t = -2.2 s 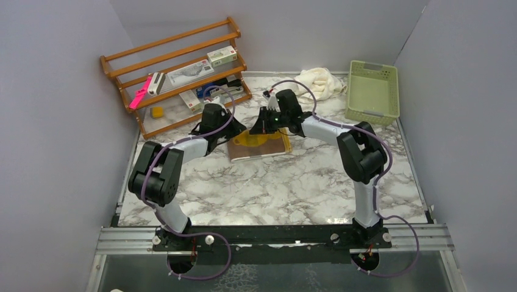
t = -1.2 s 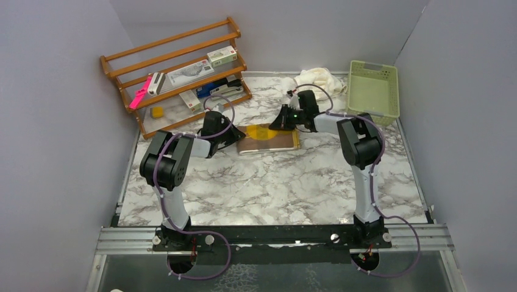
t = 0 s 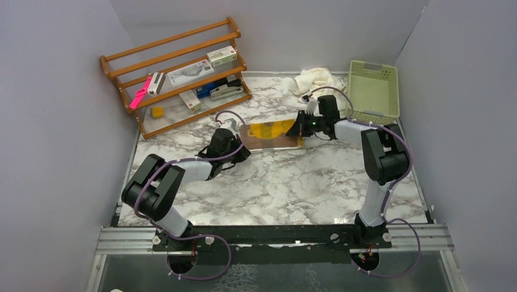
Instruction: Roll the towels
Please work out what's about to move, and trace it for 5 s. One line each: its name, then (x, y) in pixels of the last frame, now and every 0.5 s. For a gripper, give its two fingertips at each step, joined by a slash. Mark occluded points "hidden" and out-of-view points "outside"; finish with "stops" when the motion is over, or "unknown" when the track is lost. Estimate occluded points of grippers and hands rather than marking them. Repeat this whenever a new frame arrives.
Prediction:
brown and yellow towel: (271, 136) (271, 139) (271, 146) (270, 149) (269, 148) (268, 148) (268, 148) (268, 148) (264, 153) (261, 155) (261, 156)
robot's left gripper: (250, 152)/(250, 152) (249, 139)/(249, 139) (259, 159)/(259, 159) (272, 173)/(273, 173) (237, 137)/(252, 134) (234, 152)/(247, 148) (233, 153)/(246, 149) (233, 152)/(245, 148) (232, 151)/(244, 147) (233, 157)/(244, 153) (237, 156)/(246, 154)
robot's right gripper: (286, 134)/(287, 134) (283, 139)/(284, 139) (283, 139)/(284, 139) (274, 129)/(276, 128) (275, 151)/(284, 139) (270, 177)/(272, 161) (270, 178)/(270, 167) (267, 176)/(267, 170) (262, 178)/(262, 177) (256, 170)/(256, 168) (258, 171)/(258, 170)

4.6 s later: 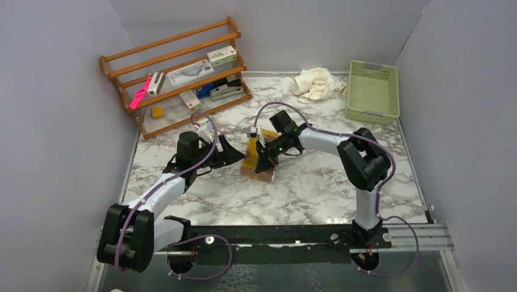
robot's left gripper: (233, 158)/(244, 155) (240, 156)/(246, 155) (255, 165)/(255, 164) (255, 164)/(255, 163) (252, 162)/(252, 161) (251, 162)/(251, 162) (251, 162)/(251, 162) (250, 159)/(250, 159) (240, 129)/(240, 129) (242, 155)/(242, 155) (253, 162)/(253, 162)
robot's right gripper: (255, 172)/(255, 171) (259, 169)/(260, 169) (257, 169)/(258, 169) (257, 169)/(257, 169) (260, 167)/(261, 165) (255, 173)/(258, 155) (262, 178)/(263, 164) (261, 173)/(261, 171) (260, 173)/(261, 171) (262, 170)/(263, 169) (267, 174)/(268, 174)

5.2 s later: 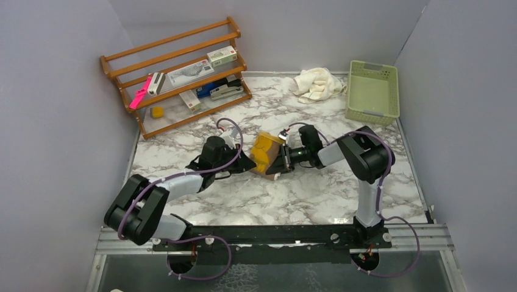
robot's left gripper: (256, 164)/(256, 164) (257, 163)/(257, 163) (258, 161)/(259, 161) (259, 160)/(260, 160) (260, 159)/(260, 159) (260, 159)/(260, 159) (254, 155)/(255, 155) (240, 143)/(242, 143) (248, 155)/(249, 155) (256, 154)/(257, 154) (259, 152)/(260, 152)
robot's right gripper: (267, 173)/(267, 173) (267, 174)/(268, 174) (270, 159)/(275, 158) (278, 149)/(284, 141) (262, 178)/(264, 167) (264, 179)/(266, 170) (263, 170)/(264, 169) (260, 164)/(260, 163) (263, 165)/(263, 165) (266, 163)/(266, 163) (269, 150)/(276, 141)

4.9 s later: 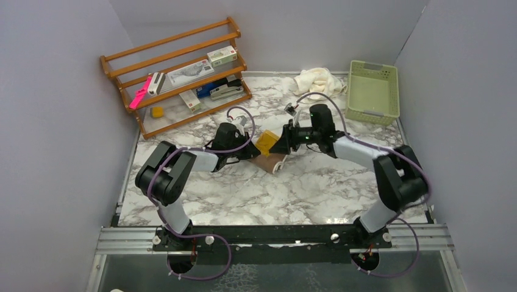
brown and yellow towel: (269, 152) (267, 151) (268, 150) (267, 149) (266, 153) (266, 160) (268, 167) (268, 168) (273, 164) (277, 160) (280, 156)
robot's left gripper: (259, 152)/(260, 152) (260, 151)/(260, 151) (260, 151)/(260, 151) (259, 151)/(260, 151) (244, 138)/(248, 138) (249, 152)/(254, 152) (256, 156)/(260, 155) (260, 147)/(261, 147) (268, 170)/(269, 170) (272, 168)/(272, 168) (273, 167)/(274, 167)
robot's right gripper: (269, 151)/(273, 147) (267, 162)/(278, 142) (264, 174)/(272, 152) (264, 166)/(269, 155) (262, 168)/(264, 165) (265, 164)/(266, 163) (268, 171)/(269, 171) (269, 173)/(270, 174) (269, 173)/(271, 174) (280, 151)/(289, 144) (271, 178)/(279, 162)

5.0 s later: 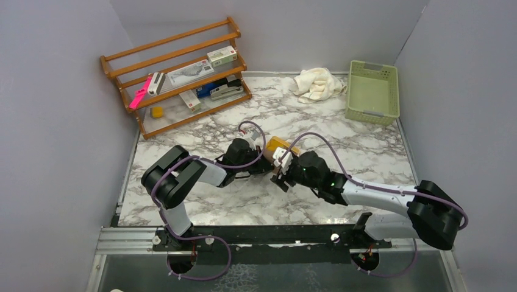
brown and yellow towel: (280, 156) (280, 154) (280, 152) (279, 149) (279, 147) (276, 144) (276, 138) (267, 154) (263, 162) (261, 165) (260, 165)
robot's left gripper: (274, 167)/(274, 167) (273, 167)/(274, 167) (270, 149)/(270, 149) (274, 152)/(274, 152) (274, 151)/(274, 151) (272, 149)/(272, 149) (263, 142)/(263, 142) (248, 130)/(249, 130) (249, 160)/(253, 159) (246, 163)/(262, 155) (247, 164)/(258, 152)
robot's right gripper: (271, 178)/(279, 161) (275, 178)/(282, 164) (273, 172)/(281, 158) (273, 169)/(282, 156) (272, 168)/(283, 151) (273, 164)/(284, 148) (281, 150)/(289, 142) (271, 160)/(272, 159) (263, 169)/(264, 169) stops

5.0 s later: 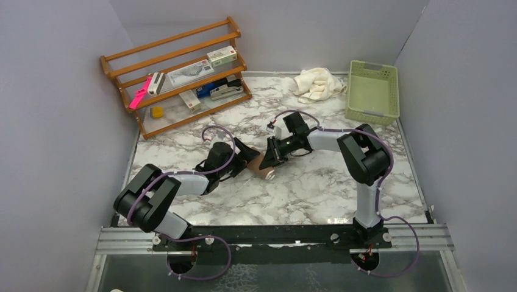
brown and yellow towel: (260, 165) (256, 154) (252, 144) (254, 132) (260, 142) (264, 145) (266, 136) (263, 131) (259, 129) (252, 130) (250, 133)
robot's left gripper: (247, 164)/(258, 152) (252, 161)/(258, 154) (252, 149)/(256, 147) (254, 122)/(258, 123) (264, 132)/(264, 135) (269, 135)/(269, 139) (268, 122)/(270, 125) (263, 118)/(266, 121) (255, 119)/(260, 120) (248, 122)/(253, 121) (248, 127)/(253, 125)
robot's right gripper: (260, 169)/(261, 169) (260, 170)/(261, 171) (260, 162)/(263, 162) (281, 145)/(285, 130) (283, 157)/(278, 139) (277, 165)/(268, 146) (279, 167)/(269, 144) (267, 156)/(262, 135) (255, 149)/(256, 134) (243, 151)/(249, 137) (242, 150)/(248, 141)

